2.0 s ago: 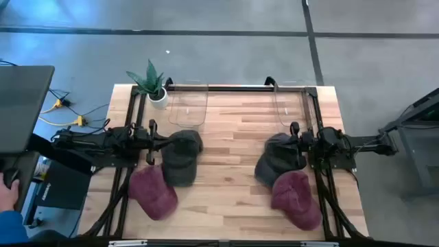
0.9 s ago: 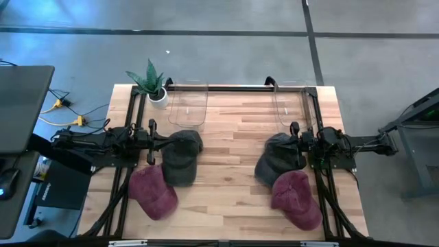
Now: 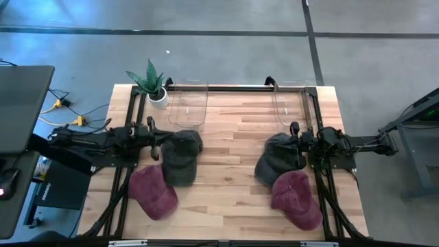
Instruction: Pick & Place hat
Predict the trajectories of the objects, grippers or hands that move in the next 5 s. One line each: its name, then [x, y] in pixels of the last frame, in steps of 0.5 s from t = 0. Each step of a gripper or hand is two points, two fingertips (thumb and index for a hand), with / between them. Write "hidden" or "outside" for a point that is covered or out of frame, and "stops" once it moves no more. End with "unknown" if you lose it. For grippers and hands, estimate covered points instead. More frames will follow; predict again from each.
black baseball cap: [181, 157] [182, 158] [184, 160] [186, 162] [195, 165] [198, 165] [198, 165] [199, 168] [214, 145] [209, 144] [211, 142]
robot's left gripper: [174, 134]/[174, 134] [173, 131]/[175, 136] [162, 136]/[170, 144] [177, 145]/[179, 149] [186, 142]/[186, 142] [190, 139]/[190, 141] [199, 138]/[201, 149] [205, 151]/[205, 153] [204, 142]/[204, 143] [199, 139]/[199, 139] [202, 139]/[202, 139]
robot's right gripper: [276, 146]/[276, 146] [276, 146]/[276, 146] [276, 146]/[276, 146] [276, 146]/[276, 146] [276, 146]/[276, 146] [276, 146]/[276, 146] [276, 146]/[276, 146] [277, 139]/[277, 139] [278, 138]/[278, 138] [259, 135]/[259, 135] [221, 150]/[221, 150]

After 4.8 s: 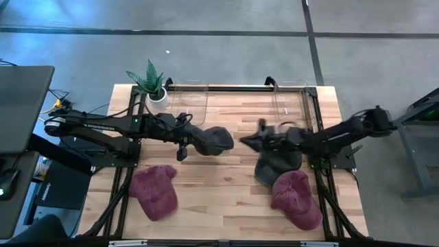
black baseball cap: [212, 141] [209, 144] [206, 145] [212, 156] [218, 166] [223, 172] [222, 169] [225, 172] [222, 174] [210, 175] [208, 175]
robot's left gripper: [202, 139]/[202, 139] [202, 139]/[202, 139] [202, 139]/[202, 139] [201, 149]/[200, 152] [213, 150]/[208, 162] [203, 179]/[197, 185] [207, 167]/[202, 174] [216, 170]/[210, 180] [209, 173]/[209, 174] stops
robot's right gripper: [237, 141]/[237, 141] [219, 154]/[219, 149] [211, 154]/[212, 141] [215, 154]/[215, 153] [220, 159]/[220, 158] [229, 168]/[229, 167] [226, 163]/[226, 163] [224, 164]/[224, 164] [232, 177]/[231, 176] [225, 171]/[219, 160] [221, 164]/[215, 153]

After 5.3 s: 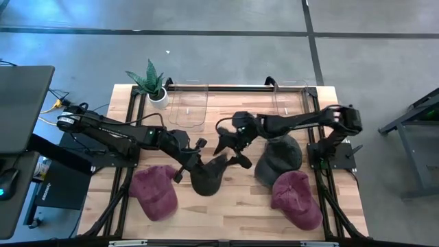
black baseball cap: [209, 176] [213, 176] [211, 179] [217, 180] [222, 180] [221, 178] [216, 173] [200, 145] [193, 108] [191, 93] [192, 91]
robot's left gripper: [208, 172]/[208, 172] [203, 174]/[203, 175] [204, 176]/[199, 182] [200, 181]/[193, 187] [211, 170]/[205, 179] [222, 166]/[217, 178] [217, 171]/[217, 171] [201, 141]/[201, 142] [190, 96]/[190, 97] [191, 85]/[191, 85] [190, 81]/[190, 84]
robot's right gripper: [221, 168]/[213, 157] [230, 180]/[223, 175] [224, 179]/[223, 178] [232, 177]/[231, 176] [228, 172]/[228, 172] [224, 167]/[224, 167] [224, 165]/[223, 164] [233, 145]/[233, 140] [225, 153]/[225, 149] [223, 157]/[223, 153] [220, 157]/[220, 153]

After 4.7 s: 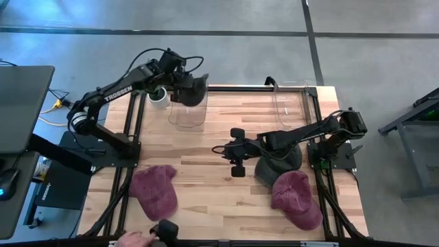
maroon baseball cap: [296, 200] [296, 200] [296, 200] [296, 200] [296, 200] [296, 201] [265, 185] [238, 164] [227, 156] [220, 165] [222, 161]
hand on the left: [152, 242]/[155, 234] [145, 243]/[148, 231] [141, 244]/[142, 229] outside outside outside outside outside outside outside outside
robot's left gripper: [190, 81]/[190, 82] [191, 78]/[190, 84] [185, 66]/[189, 75] [217, 129]/[216, 136] [226, 165]/[223, 171] [228, 163]/[227, 170] [220, 146]/[220, 153] [194, 134]/[195, 140] [199, 159]/[199, 165] [205, 175]/[203, 182] [212, 167]/[211, 172]
robot's right gripper: [222, 157]/[222, 153] [220, 157]/[220, 154] [222, 157]/[222, 153] [251, 171]/[251, 167] [283, 186]/[284, 179] [280, 187]/[277, 180] [269, 185]/[269, 185] [232, 153]/[232, 153] [225, 173]/[225, 173] [231, 179]/[229, 169] [236, 168]/[236, 162]

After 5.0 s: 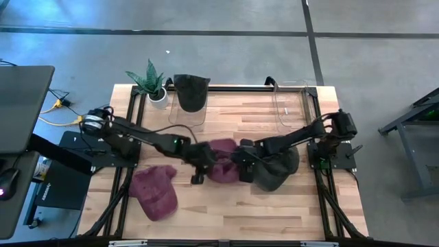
maroon baseball cap: [222, 161] [226, 157] [229, 153] [230, 151] [231, 147] [233, 146] [235, 148] [237, 149] [239, 150] [236, 147] [234, 145]
robot's left gripper: [212, 167]/[211, 172] [207, 151]/[208, 156] [208, 151]/[209, 157] [213, 157]/[212, 163] [218, 153]/[219, 159] [213, 143]/[215, 148] [203, 144]/[205, 149] [217, 153]/[218, 159] [209, 149]/[210, 154] [215, 159]/[215, 165] [221, 148]/[223, 153]
robot's right gripper: [236, 168]/[236, 162] [234, 158]/[235, 152] [231, 155]/[231, 153] [230, 146]/[230, 145] [232, 144]/[233, 139] [230, 161]/[230, 153] [243, 166]/[243, 165] [237, 156]/[238, 154] [234, 156]/[234, 150] [230, 147]/[230, 146] [228, 143]/[229, 142]

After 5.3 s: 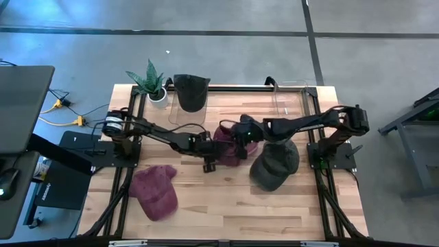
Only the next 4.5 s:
maroon baseball cap: [234, 144] [235, 143] [235, 141] [235, 142] [237, 143] [237, 144] [237, 146] [236, 152] [239, 153] [244, 142]
robot's left gripper: [215, 152]/[215, 157] [219, 145]/[220, 150] [217, 149]/[218, 154] [216, 146]/[217, 151] [215, 138]/[216, 143] [215, 140]/[217, 145] [217, 139]/[218, 144] [224, 144]/[225, 149] [226, 133]/[228, 138] [216, 142]/[217, 147]
robot's right gripper: [229, 138]/[229, 138] [231, 136]/[231, 135] [234, 136]/[235, 134] [233, 151]/[233, 143] [230, 165]/[226, 158] [232, 164]/[228, 156] [233, 166]/[232, 164] [234, 169]/[233, 168] [235, 173]/[235, 173] [243, 157]/[242, 155]

